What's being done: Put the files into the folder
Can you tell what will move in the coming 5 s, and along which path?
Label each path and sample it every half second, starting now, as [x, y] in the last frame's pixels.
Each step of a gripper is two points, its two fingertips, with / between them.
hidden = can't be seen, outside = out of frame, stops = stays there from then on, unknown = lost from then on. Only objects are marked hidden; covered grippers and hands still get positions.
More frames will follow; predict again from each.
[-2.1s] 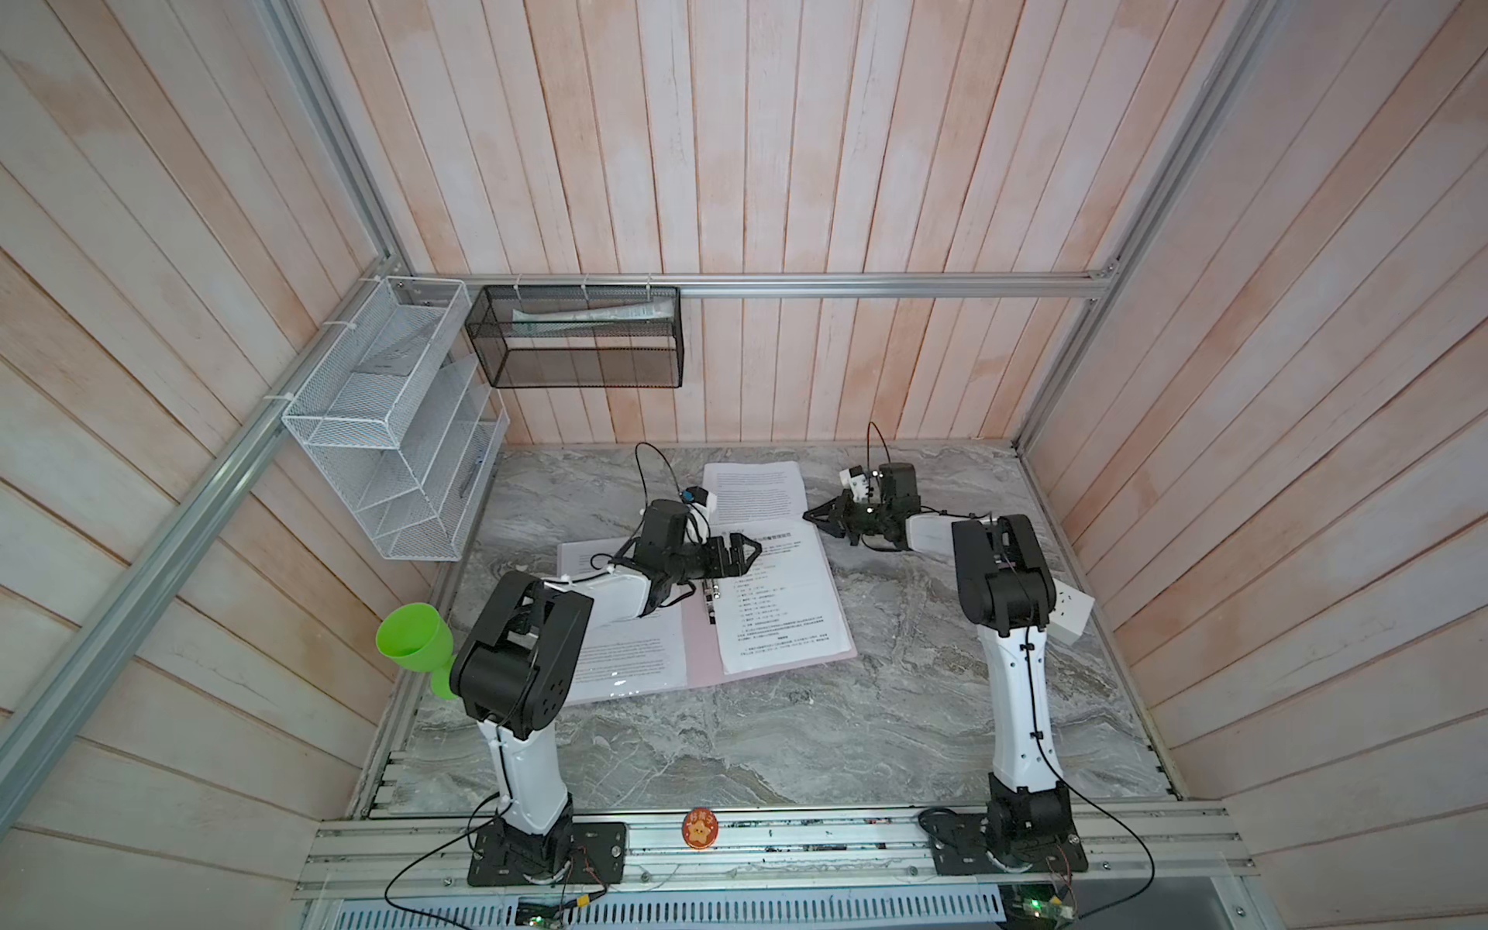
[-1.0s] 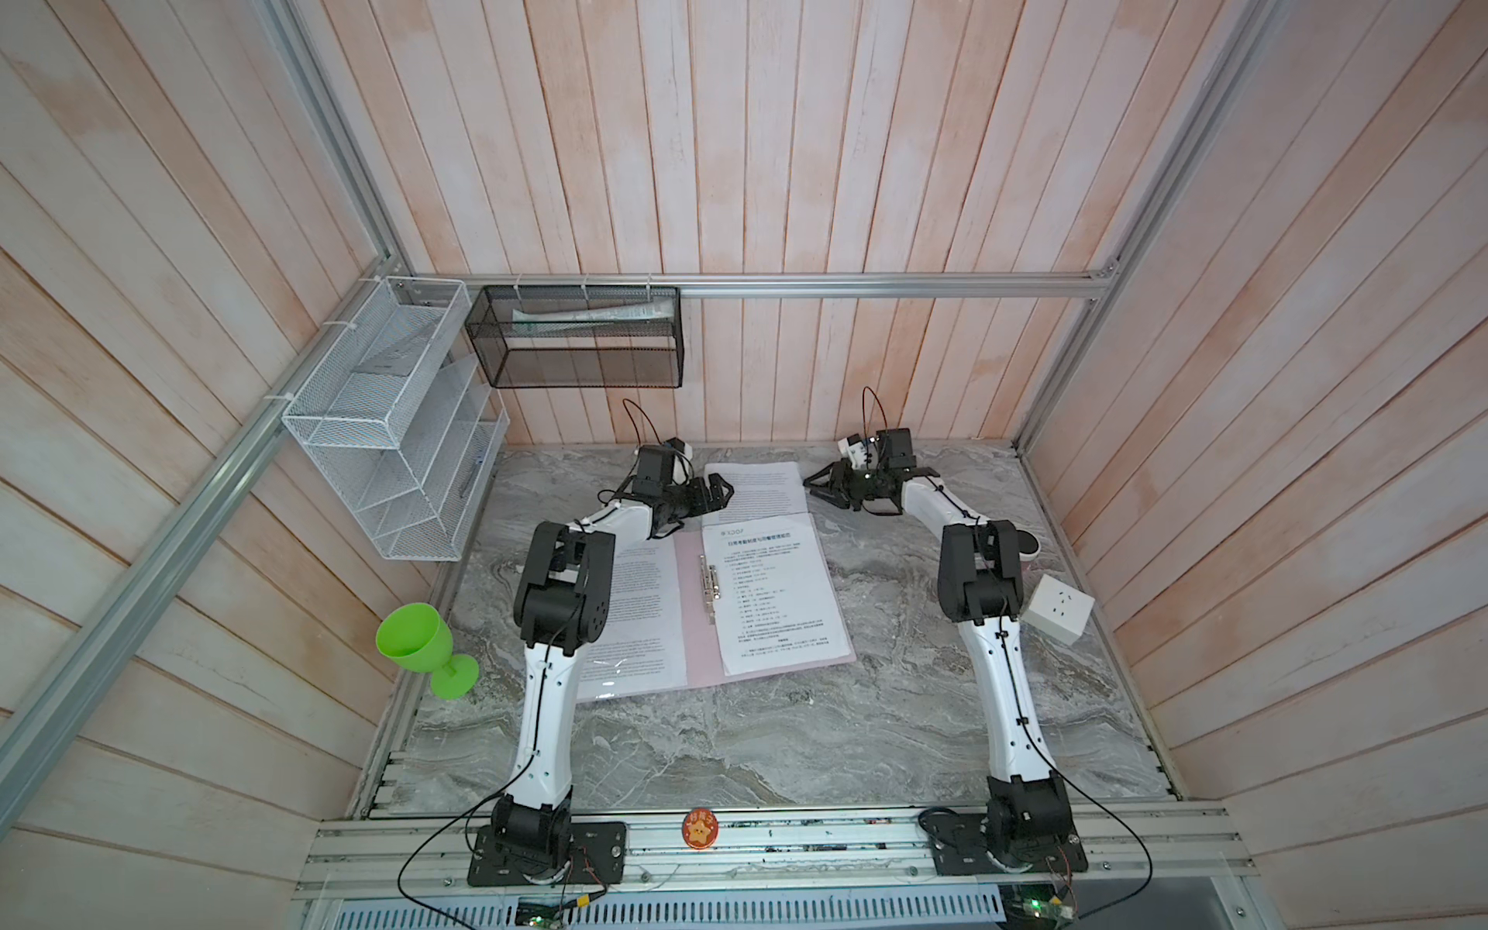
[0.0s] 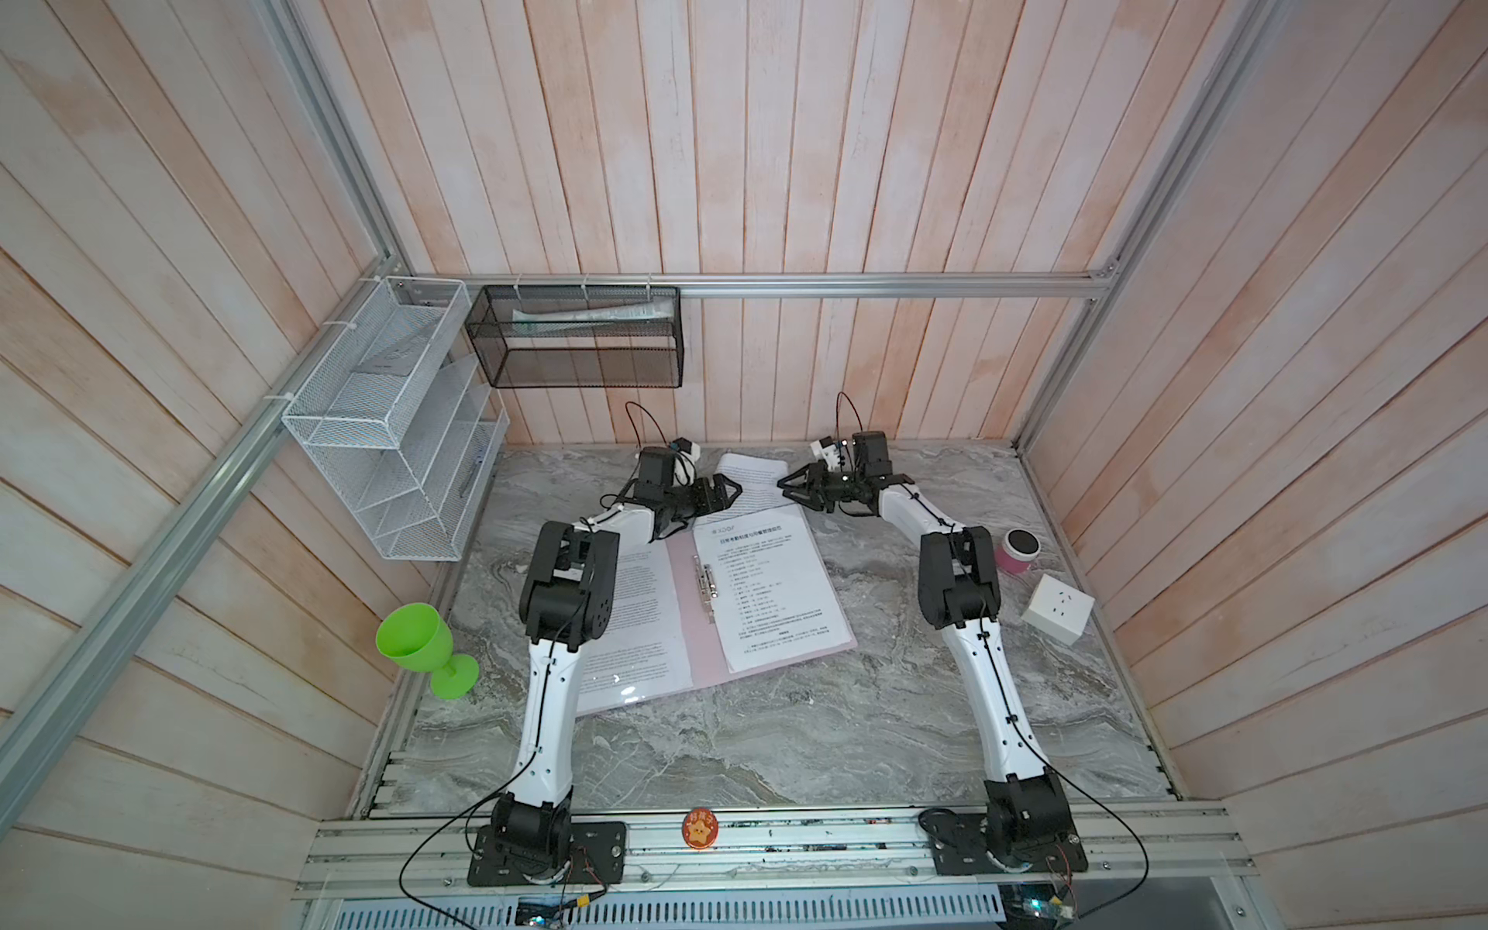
white printed paper sheet: [751, 509] [753, 509] [763, 516] [772, 518] [772, 518] [774, 518] [783, 517] [799, 510] [835, 486] [860, 471] [819, 522]
robot's left gripper: [710, 498]/[741, 488] [719, 489]/[737, 482] [713, 492]/[737, 483] [708, 495]/[735, 488] [724, 499]/[751, 493] [726, 501]/[753, 494] [732, 501]/[757, 494] [732, 501]/[757, 495] [726, 498]/[752, 490] [720, 444]/[748, 435] [690, 520]/[722, 508]
robot's right gripper: [776, 484]/[781, 492] [787, 487]/[791, 495] [799, 490]/[805, 498] [841, 492]/[850, 501] [840, 523]/[848, 537] [815, 529]/[821, 544] [806, 508]/[810, 521] [814, 491]/[814, 491] [866, 461]/[866, 461] [906, 434]/[906, 434] [849, 491]/[849, 491]

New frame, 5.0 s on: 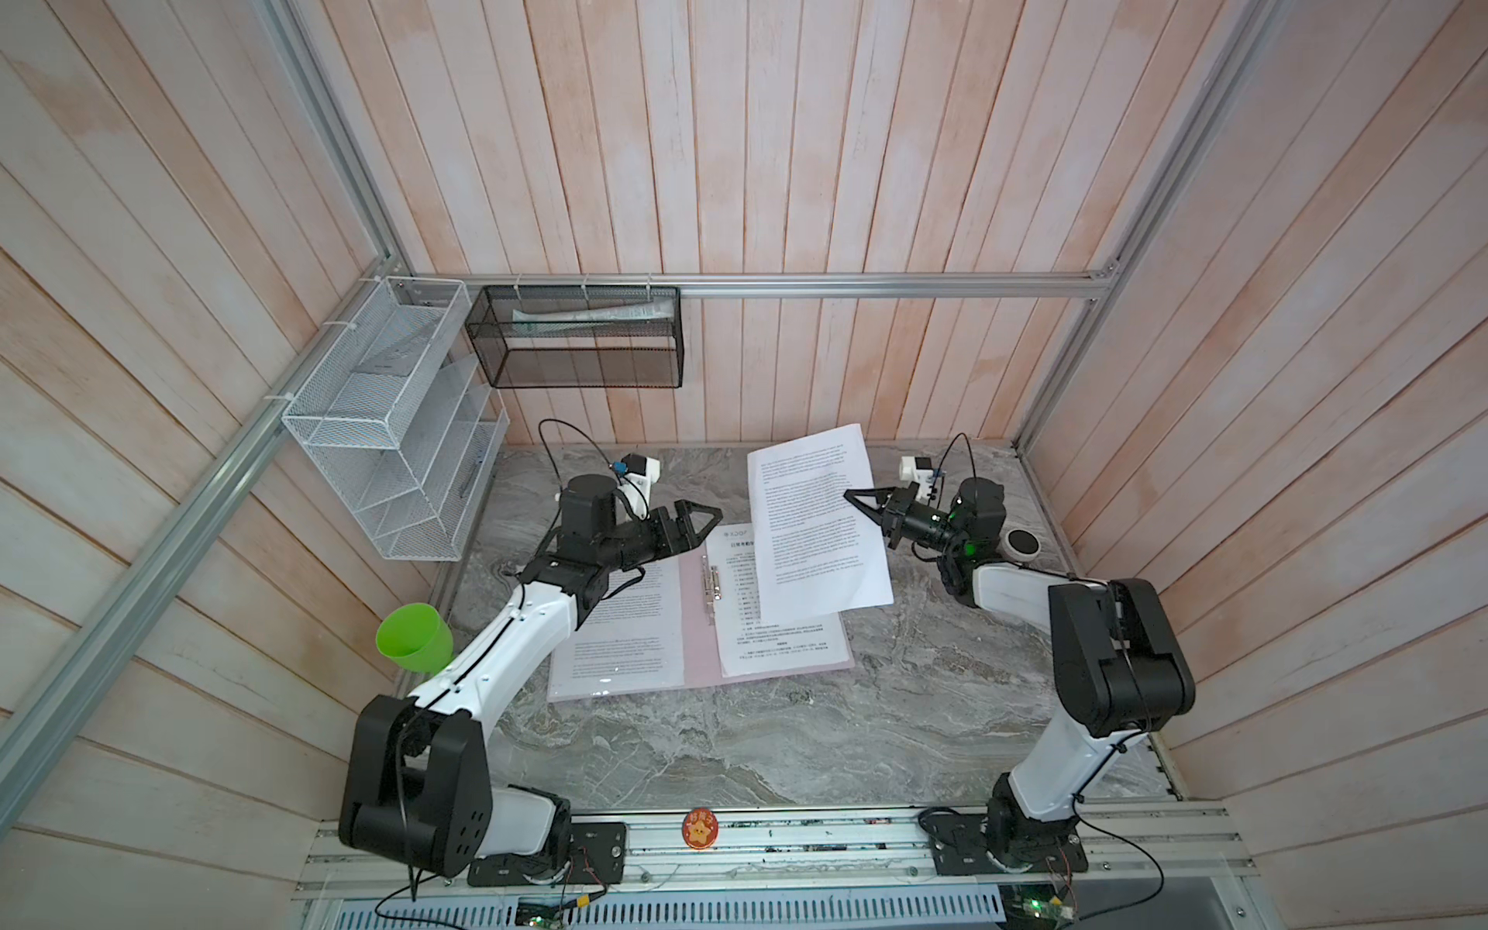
white printed paper sheet: [816, 525] [795, 557] [785, 585] [782, 591] stops
robot's left gripper: [688, 526]/[720, 514] [676, 553]/[710, 543] [677, 567]/[710, 555] [677, 567]/[710, 555] [677, 572]/[711, 559] [677, 573]/[710, 560] [678, 575]/[711, 562] [678, 577]/[711, 564] [677, 575]/[710, 562] [678, 582]/[711, 570] [691, 558]/[722, 549]
robot's right gripper: [846, 493]/[846, 493] [819, 529]/[819, 529] [808, 550]/[808, 550] [806, 557]/[806, 557] [806, 561]/[806, 561] [802, 560]/[802, 560] [800, 561]/[800, 561] [804, 557]/[807, 564] [830, 569]/[836, 577] [839, 560]/[844, 566] [820, 567]/[824, 571]

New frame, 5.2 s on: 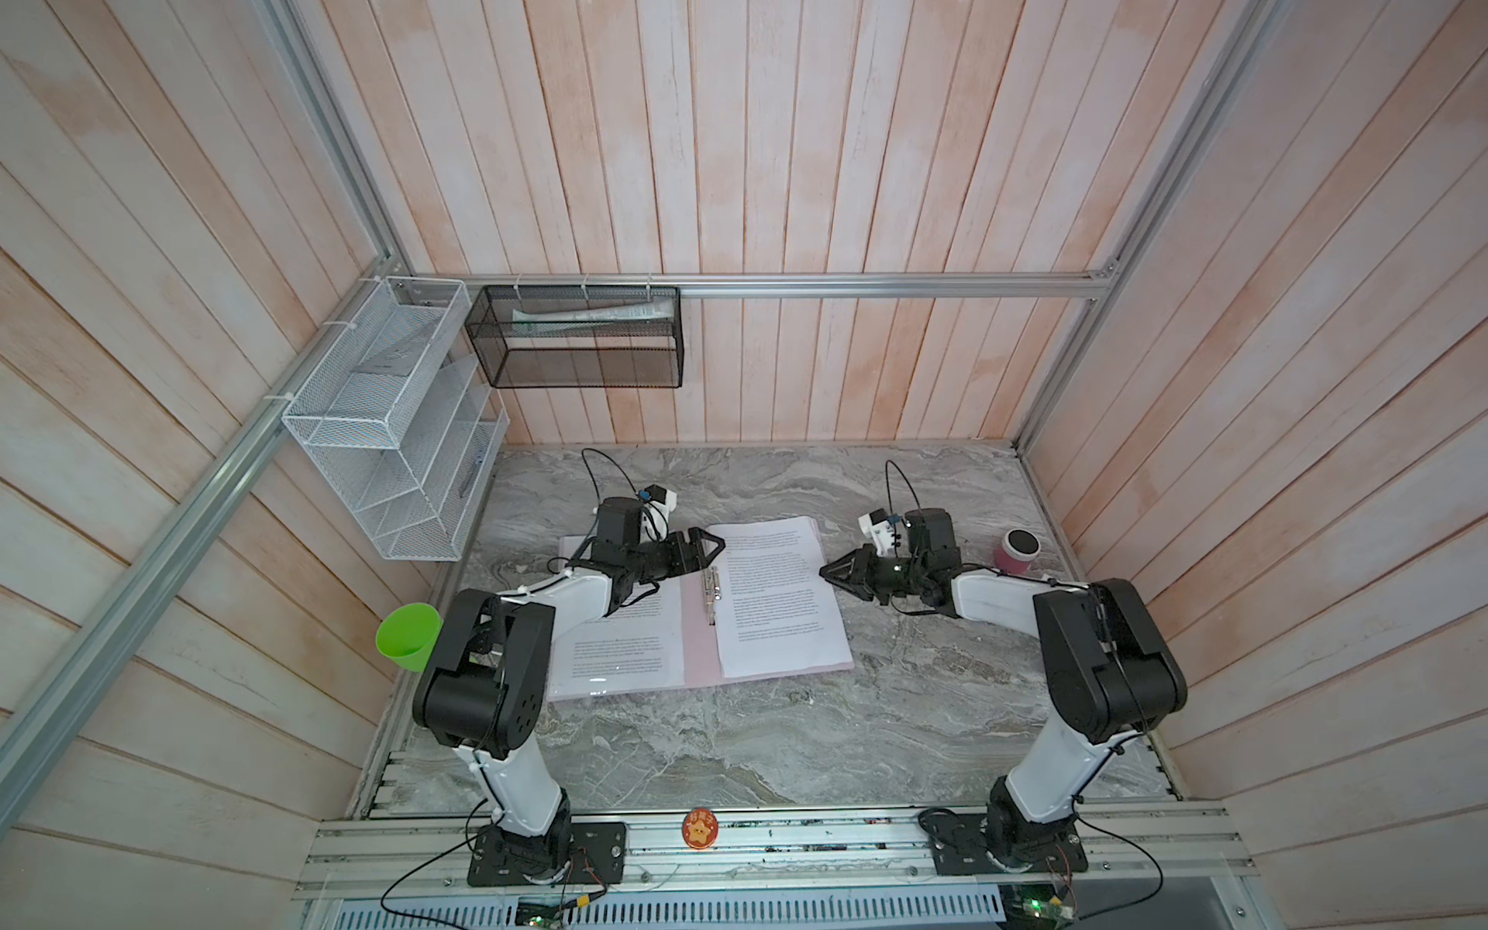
robot's left gripper: [693, 553]/[724, 544] [689, 539]/[721, 531] [688, 551]/[718, 542] [697, 551]/[723, 541] [706, 551]/[731, 542] [710, 554]/[733, 545] [720, 571]/[742, 564] [683, 580]/[711, 575] [664, 629]/[692, 618] [654, 640]/[680, 627] [652, 640]/[678, 626]
robot's right gripper: [821, 571]/[825, 575] [816, 571]/[820, 575] [809, 572]/[812, 575] [807, 575]/[810, 579] [806, 575]/[809, 578] [806, 574]/[809, 577] [804, 578]/[807, 581] [757, 565]/[762, 568] [716, 576]/[726, 581] [710, 598]/[715, 601] [707, 603]/[712, 607]

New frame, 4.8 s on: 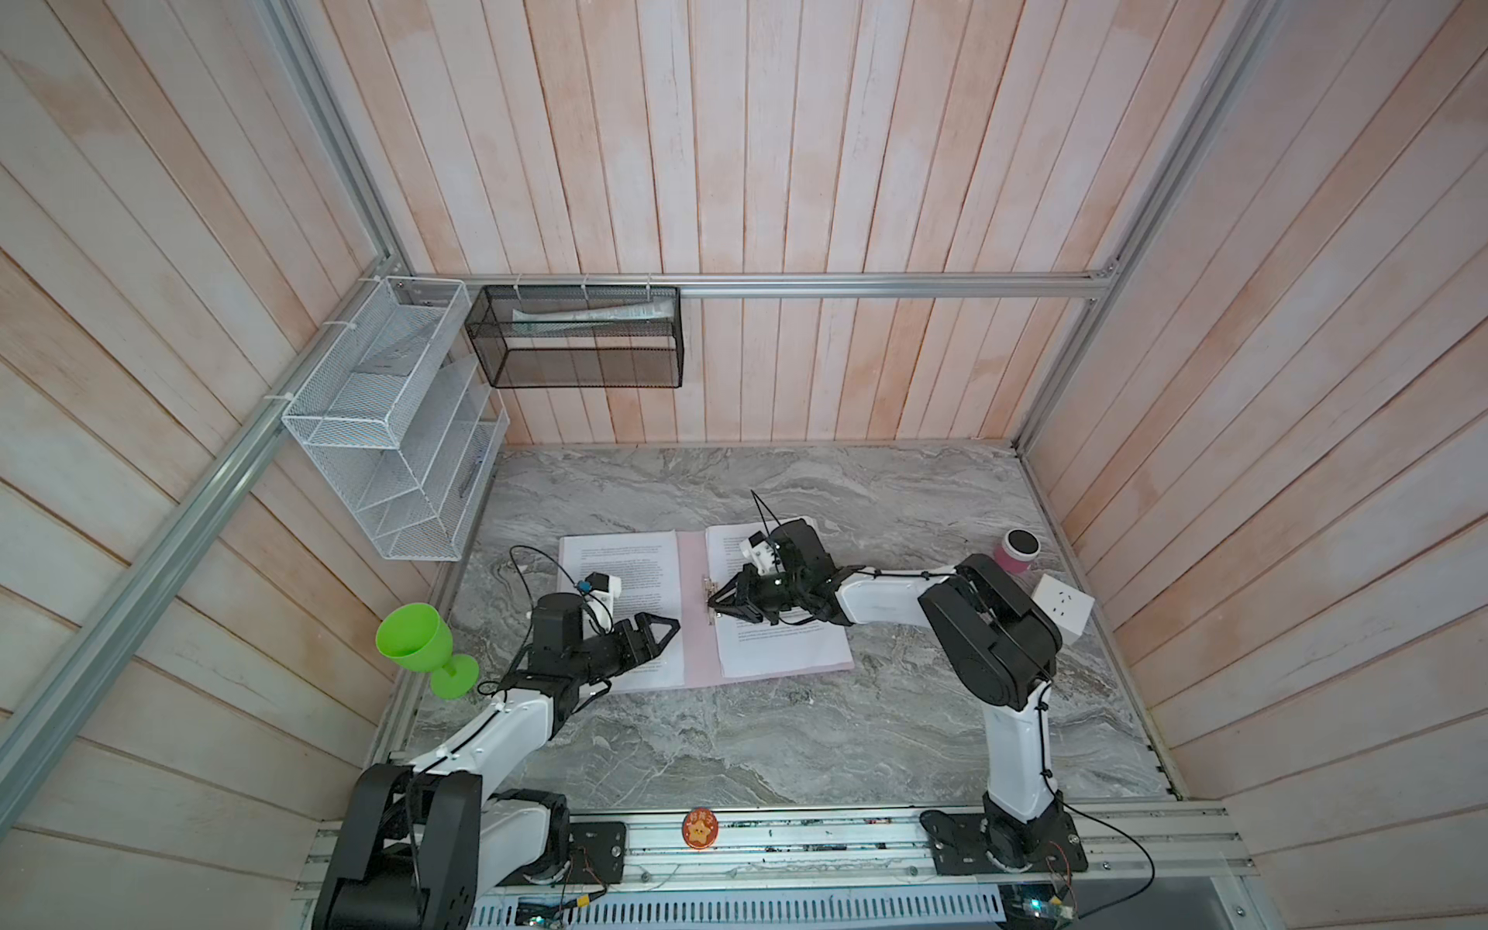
robot's left gripper: [652, 639]/[678, 625] [652, 647]/[678, 633] [652, 652]/[678, 638] [653, 652]/[678, 638] [651, 656]/[676, 641] [652, 653]/[677, 638] [652, 653]/[677, 638] [654, 647]/[678, 631] [654, 646]/[679, 630] [654, 645]/[679, 629] [636, 602]/[671, 586]
robot's right gripper: [708, 602]/[713, 606] [706, 600]/[710, 604] [703, 598]/[707, 601] [703, 600]/[705, 602] [708, 609]/[708, 609] [715, 616]/[715, 616] [722, 620]/[722, 620] [725, 620]/[725, 620] [727, 622]/[727, 622] [726, 621]/[728, 622] [750, 600]/[757, 605]

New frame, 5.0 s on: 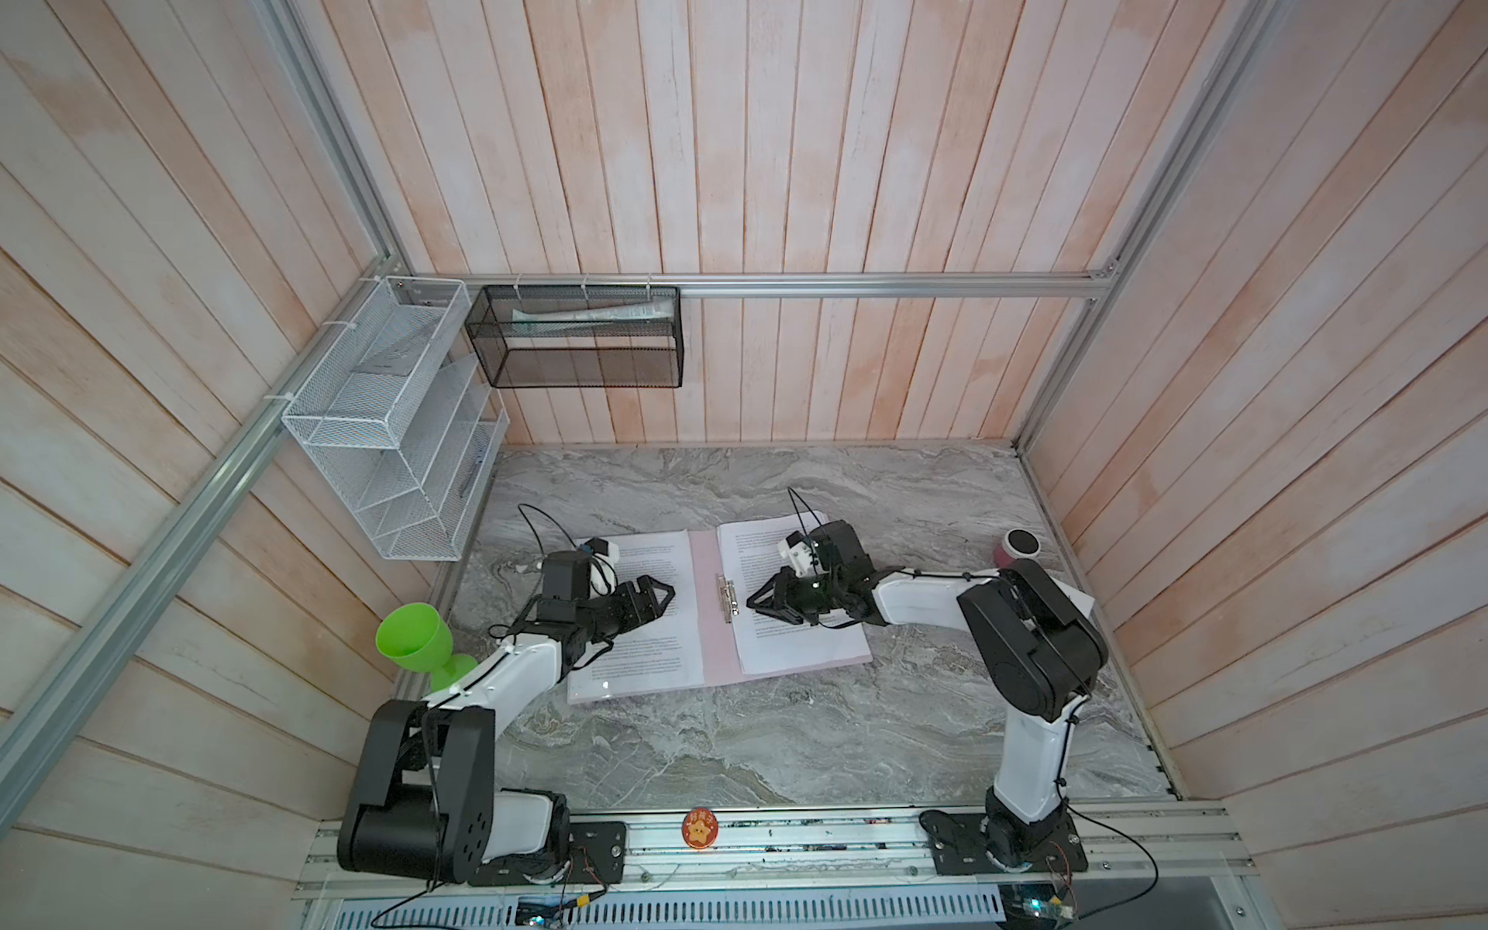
pink folder: [714, 607] [714, 607] [714, 607] [716, 607] [727, 605] [736, 602] [739, 602] [749, 599] [760, 596] stops
robot's left gripper: [639, 608]/[673, 592] [582, 587]/[626, 561] [560, 634]/[607, 603] [570, 633]/[611, 602] [584, 627]/[620, 598] [598, 629]/[629, 601] [604, 626]/[632, 600] [617, 589]/[638, 565] [704, 532]/[724, 516] [745, 554]/[769, 540] [745, 558]/[771, 544]
robot's right gripper: [748, 603]/[754, 607] [820, 571]/[826, 575] [850, 569]/[857, 575] [847, 585]/[854, 591] [815, 556]/[825, 559] [742, 570]/[752, 569] [745, 591]/[754, 589] [739, 593]/[744, 592] [723, 604]/[727, 604] [731, 616]/[735, 618] [741, 593]/[744, 597]

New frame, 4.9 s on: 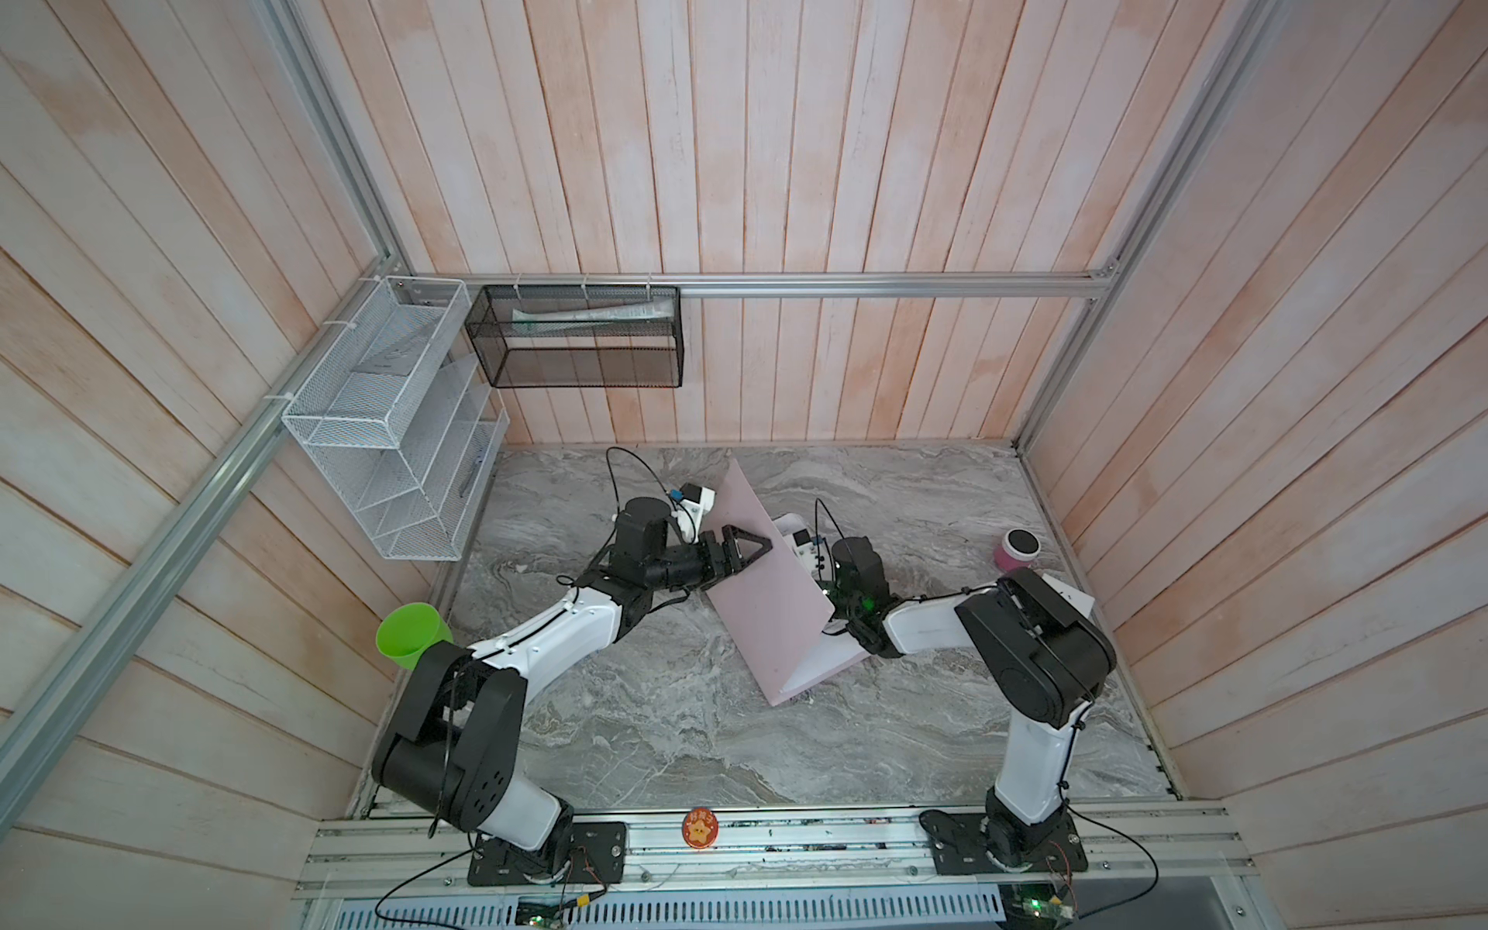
pink folder: [774, 593] [751, 628] stops
white printed paper sheet: [793, 602] [763, 646] [763, 646] [763, 644] [763, 642] [760, 639] stops
robot's left gripper: [744, 559]/[770, 545] [749, 549]/[775, 535] [734, 571]/[762, 558] [750, 641]/[785, 635] [751, 653]/[786, 647] [755, 642]/[793, 637] [754, 615]/[790, 608] [747, 606]/[783, 598] [698, 544]/[747, 542] [602, 574]/[662, 574] [519, 608]/[578, 590]
robot's right gripper: [741, 593]/[744, 597] [754, 596]/[756, 601] [817, 591]/[821, 597] [859, 616]/[864, 622] [846, 628]/[853, 637] [828, 600]/[834, 608] [814, 558]/[820, 566] [800, 546]/[805, 553] [817, 506]/[833, 513] [842, 563]/[884, 557] [879, 548]/[930, 549]

